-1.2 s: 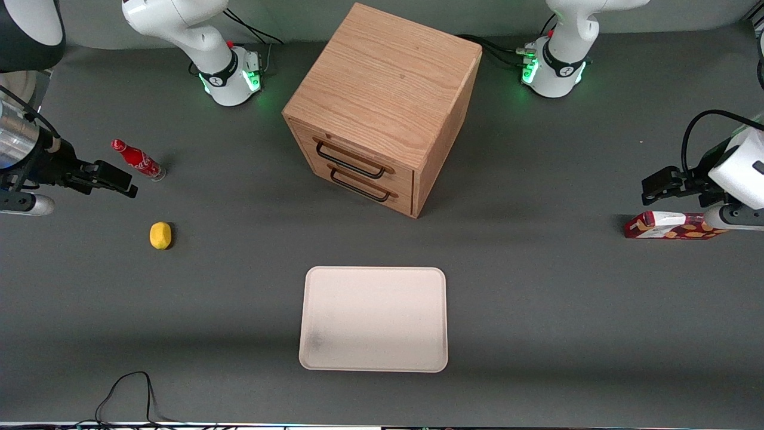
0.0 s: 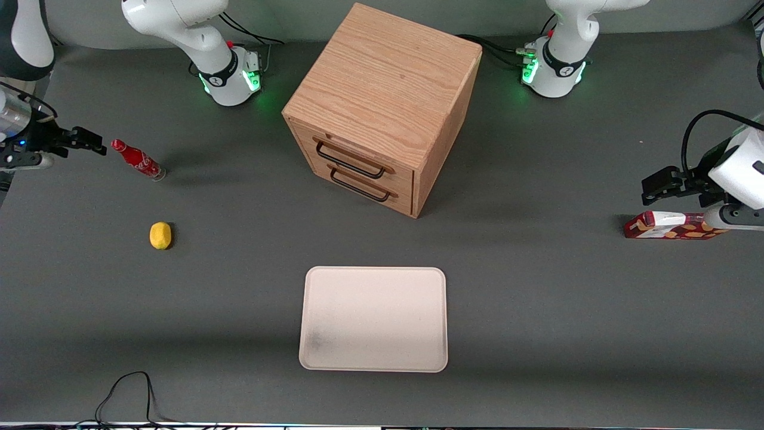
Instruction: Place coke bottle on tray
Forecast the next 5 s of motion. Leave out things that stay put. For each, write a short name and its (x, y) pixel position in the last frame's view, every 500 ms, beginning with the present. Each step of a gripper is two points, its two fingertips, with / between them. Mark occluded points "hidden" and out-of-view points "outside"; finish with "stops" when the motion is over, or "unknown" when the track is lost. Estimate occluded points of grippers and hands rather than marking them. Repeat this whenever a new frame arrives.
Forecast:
red coke bottle: (138, 160) (138, 160) (138, 160) (137, 163) (130, 175) (123, 188) (121, 211) (184, 251) (269, 299) (302, 328) (314, 344)
gripper: (70, 155)/(105, 153) (106, 153)/(135, 150) (113, 153)/(141, 150) (118, 152)/(136, 150) (124, 155)/(135, 155) (110, 171)/(123, 169) (91, 197)/(107, 195) (155, 237)/(173, 232) (258, 291)/(273, 286) (294, 320)/(307, 315) (299, 331)/(312, 326)

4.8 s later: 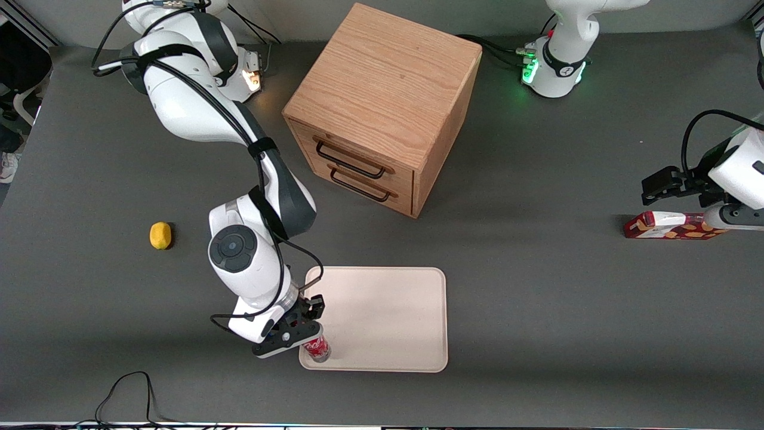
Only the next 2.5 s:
red coke bottle: (314, 344) (314, 344) (309, 328) stops
gripper: (298, 330)/(311, 325) (298, 331)/(312, 326) (293, 329)/(308, 325) (280, 332)/(317, 321) (239, 317)/(280, 309) (146, 212)/(184, 212)

